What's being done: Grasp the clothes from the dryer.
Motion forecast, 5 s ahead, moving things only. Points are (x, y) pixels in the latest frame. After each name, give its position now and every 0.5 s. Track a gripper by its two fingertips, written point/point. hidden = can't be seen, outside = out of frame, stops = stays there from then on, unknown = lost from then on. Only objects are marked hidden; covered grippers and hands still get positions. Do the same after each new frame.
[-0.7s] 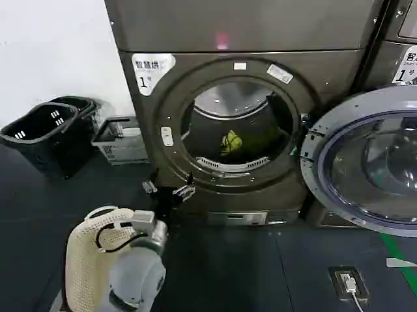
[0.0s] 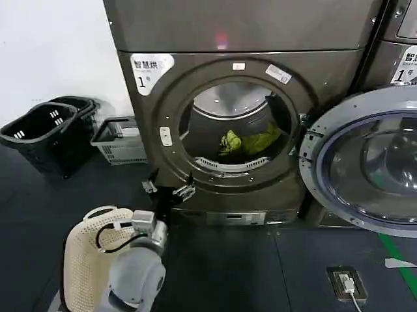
yellow-green garment: (248, 141) (235, 141) (223, 141) (215, 141) (206, 142) (206, 145) (204, 151) (203, 159) (201, 168) (200, 175) (199, 177)
black two-finger gripper: (158, 168)/(191, 172) (158, 168)/(191, 172) (158, 168)/(191, 172) (158, 169)/(191, 172) (158, 170)/(192, 172) (158, 170)/(192, 172) (158, 170)/(192, 172) (158, 170)/(191, 173) (158, 170)/(191, 173) (157, 168)/(191, 171) (157, 155)/(188, 158)

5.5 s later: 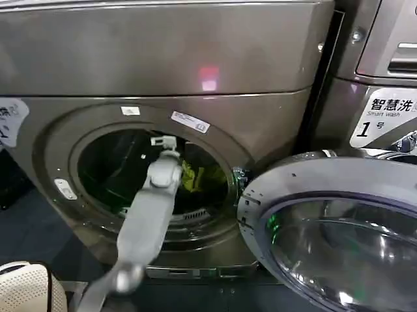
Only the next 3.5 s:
yellow-green garment: (199, 177) (199, 177) (199, 177) (200, 178) (202, 179) (203, 179) (199, 172) (192, 163)
black two-finger gripper: (158, 135)/(184, 137) (171, 154)/(185, 150) (182, 174)/(186, 164) (180, 191)/(186, 178) (178, 195)/(184, 183) (181, 189)/(184, 185) (182, 176)/(185, 174) (181, 148)/(184, 148)

